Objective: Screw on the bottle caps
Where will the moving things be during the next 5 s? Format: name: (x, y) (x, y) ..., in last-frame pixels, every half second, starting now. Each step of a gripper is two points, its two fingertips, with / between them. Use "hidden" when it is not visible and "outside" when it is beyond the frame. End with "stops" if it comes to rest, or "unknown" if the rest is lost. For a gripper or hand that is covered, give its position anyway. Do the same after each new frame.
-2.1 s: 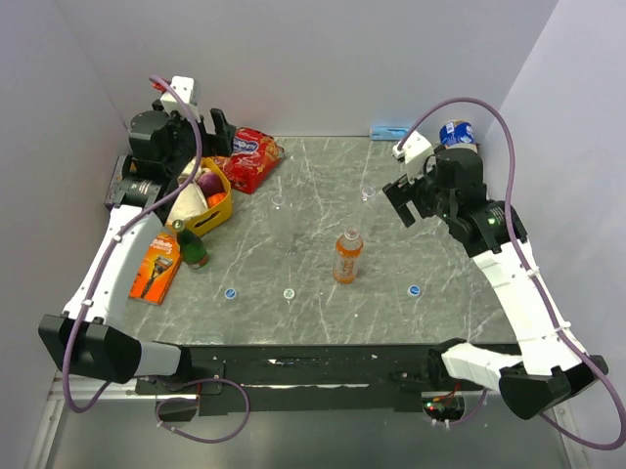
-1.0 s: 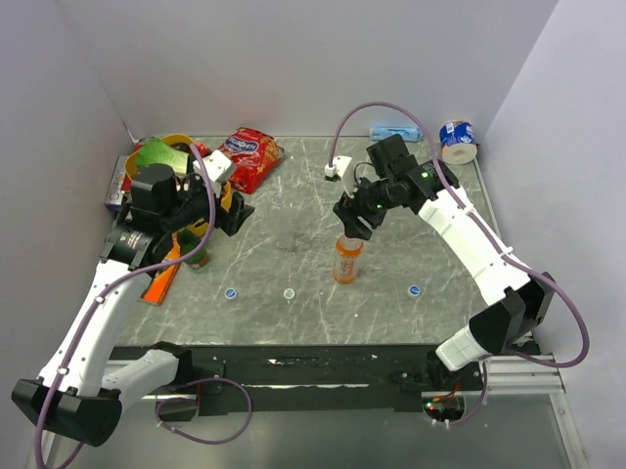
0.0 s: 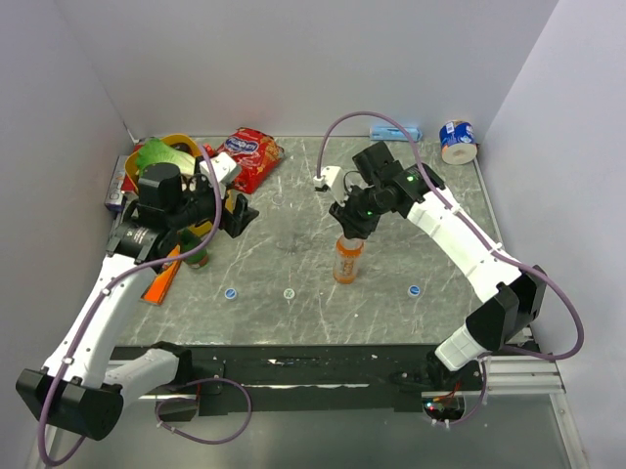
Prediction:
orange drink bottle: (347, 256) (322, 216) (320, 221) (318, 225) (313, 222) (276, 197) (195, 160) (175, 169) (172, 172) stops
robot's left gripper: (234, 187)/(258, 212) (265, 202)/(283, 229) (301, 216)/(314, 247) (311, 224)/(319, 255) (316, 234)/(319, 253) (270, 199)/(281, 219) (198, 167)/(218, 178) (186, 172)/(207, 183) (183, 176)/(204, 187) stops
robot's right gripper: (347, 236)/(351, 229) (330, 195)/(333, 187) (320, 205)/(322, 195) (325, 213)/(327, 203) (323, 211)/(325, 202) (348, 232)/(358, 194) (314, 280)/(306, 261) (297, 299)/(286, 288) (295, 301)/(285, 290) (292, 299)/(284, 290) (295, 302)/(287, 294)

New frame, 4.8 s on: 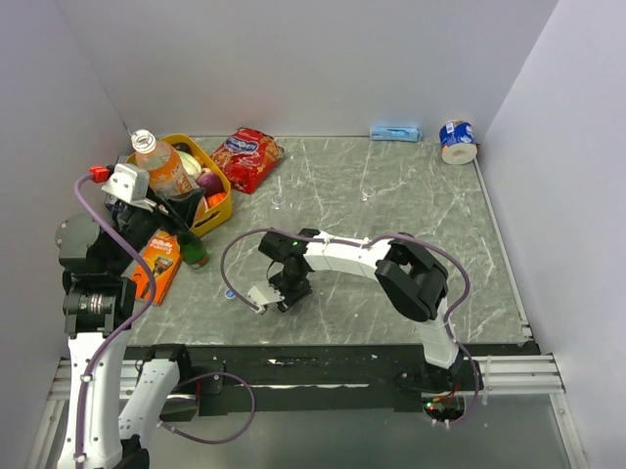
orange drink bottle: (169, 175) (173, 174) (211, 174) (272, 273) (286, 283) (289, 281) (290, 278) (289, 277) (285, 271) (281, 256) (277, 248)
robot's left gripper: (182, 177)/(203, 187) (187, 180)/(207, 190) (225, 183)/(240, 198) (282, 283)/(283, 304) (292, 275)/(295, 296) (294, 277)/(296, 297) (295, 271)/(297, 292) (291, 268)/(295, 289) (288, 263)/(294, 283) (281, 251)/(291, 269) (275, 245)/(287, 261)
robot's right gripper: (295, 302)/(287, 293) (294, 301)/(287, 293) (310, 273)/(307, 262) (341, 251)/(339, 237) (323, 274)/(317, 262) (317, 273)/(311, 262) (313, 273)/(307, 262) (308, 267)/(303, 255) (301, 259)/(297, 247) (288, 241)/(289, 229) (284, 233)/(286, 222)

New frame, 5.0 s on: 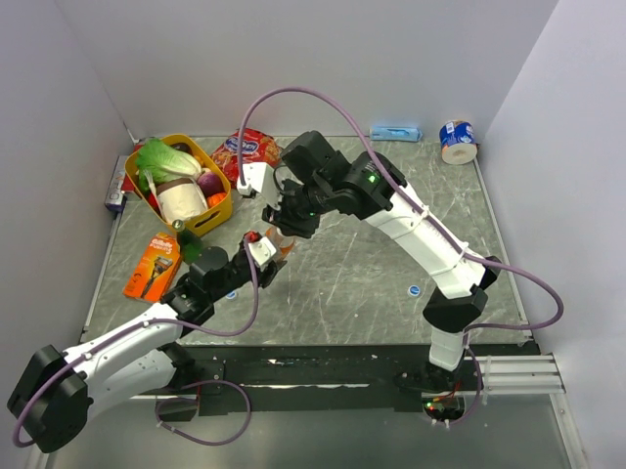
orange drink bottle: (277, 247) (280, 257) (289, 269) (295, 272) (295, 272) (296, 271) (295, 270) (292, 257) (290, 243) (298, 259) (301, 270)
white bottle cap: hidden hidden (305, 260) (311, 265) (313, 267) hidden hidden (302, 233) hidden (322, 258) (320, 267)
robot's left gripper: (275, 245)/(287, 261) (281, 250)/(292, 268) (287, 267)/(294, 286) (295, 271)/(296, 291) (295, 270)/(296, 291) (297, 269)/(297, 290) (297, 269)/(296, 290) (284, 254)/(292, 272) (282, 245)/(294, 261) (292, 264)/(295, 283) (293, 267)/(291, 287)
robot's right gripper: (284, 233)/(286, 221) (286, 247)/(290, 220) (336, 278)/(327, 239) (334, 275)/(316, 252) (333, 282)/(315, 265) (326, 278)/(311, 264) (321, 276)/(312, 267) (303, 244)/(303, 233) (289, 224)/(299, 208) (341, 279)/(332, 247) (333, 271)/(320, 249)

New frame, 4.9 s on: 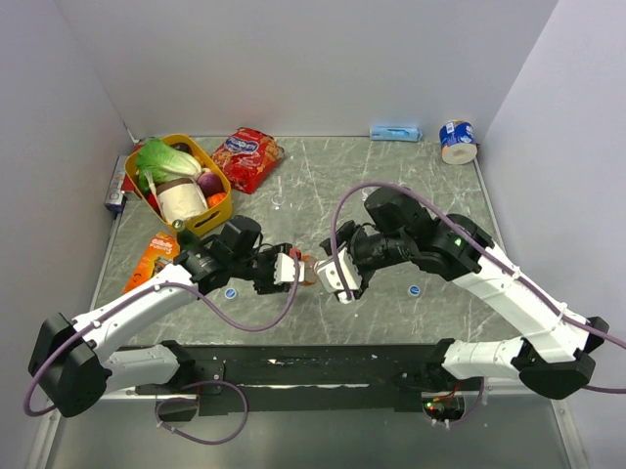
orange drink bottle: (301, 270) (301, 269) (298, 266) (290, 252) (287, 250) (297, 265) (299, 268) (294, 249) (290, 237) (295, 251) (297, 260)
white bottle cap: (320, 267) (321, 266) hidden (300, 224) (303, 235) (315, 257) (318, 264) hidden (304, 211) (312, 236) hidden
robot's left gripper: (293, 266)/(292, 287) (295, 264)/(294, 285) (294, 267)/(294, 287) (271, 241)/(282, 258) (268, 237)/(280, 253) (291, 264)/(292, 285) (295, 267)/(294, 288) (288, 248)/(293, 269) (272, 231)/(285, 247) (279, 255)/(284, 274) (290, 258)/(291, 279)
robot's right gripper: (333, 270)/(321, 246) (333, 274)/(323, 259) (327, 266)/(321, 255) (308, 230)/(308, 220) (313, 233)/(319, 211) (340, 288)/(327, 258) (324, 276)/(313, 256) (314, 252)/(311, 239) (304, 217)/(314, 204) (341, 277)/(331, 244) (320, 267)/(309, 246)

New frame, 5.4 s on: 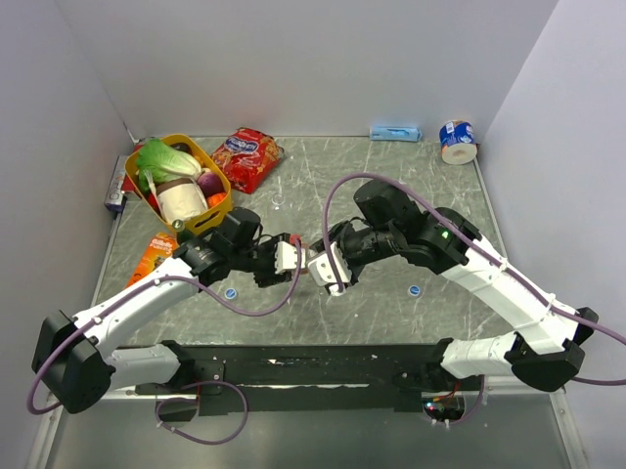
orange drink bottle: (297, 262) (295, 257) (297, 229) (297, 248) (298, 259) (299, 260) (308, 257) (363, 250) (425, 230) (435, 218) (433, 212)
robot's left gripper: (291, 259)/(292, 279) (290, 254)/(292, 274) (279, 227)/(292, 241) (286, 252)/(293, 270) (294, 265)/(297, 285) (297, 259)/(299, 280) (295, 250)/(304, 283) (281, 251)/(293, 284) (282, 253)/(294, 285) (279, 249)/(292, 280) (278, 248)/(292, 278)
robot's right gripper: (318, 263)/(311, 248) (313, 254)/(309, 242) (295, 207)/(300, 203) (327, 228)/(329, 201) (320, 263)/(313, 234) (313, 256)/(311, 243) (311, 243)/(312, 232) (368, 241)/(372, 231) (437, 211)/(446, 205) (442, 191)/(451, 187) (440, 192)/(449, 188)

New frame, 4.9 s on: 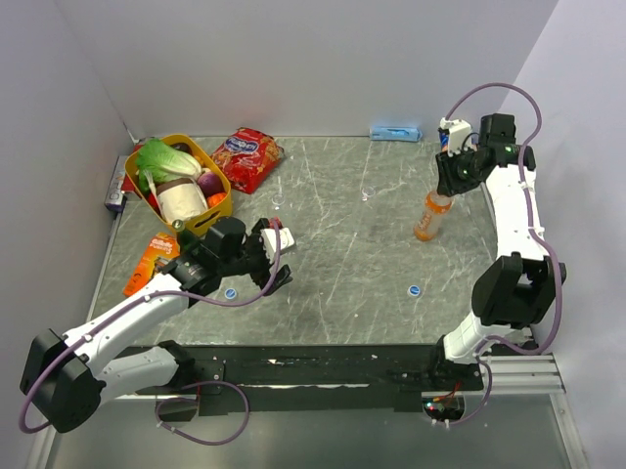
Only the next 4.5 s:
clear plastic bottle: (366, 212) (366, 212) (366, 212) (366, 212) (366, 212) (350, 221) (330, 231) (318, 230) (315, 230) (303, 225)
robot's left gripper: (278, 248)/(292, 279) (277, 247)/(291, 277) (277, 246)/(291, 277) (268, 233)/(285, 263) (256, 225)/(274, 254) (283, 235)/(296, 267) (305, 235)/(316, 267) (317, 236)/(325, 269) (320, 243)/(325, 267) (307, 234)/(314, 257)
robot's right gripper: (440, 192)/(449, 188) (437, 192)/(453, 186) (432, 185)/(459, 175) (364, 187)/(381, 166) (365, 194)/(373, 186) (358, 206)/(361, 198) (343, 216)/(344, 207) (335, 212)/(336, 203) (332, 213)/(334, 204) (363, 220)/(368, 196)

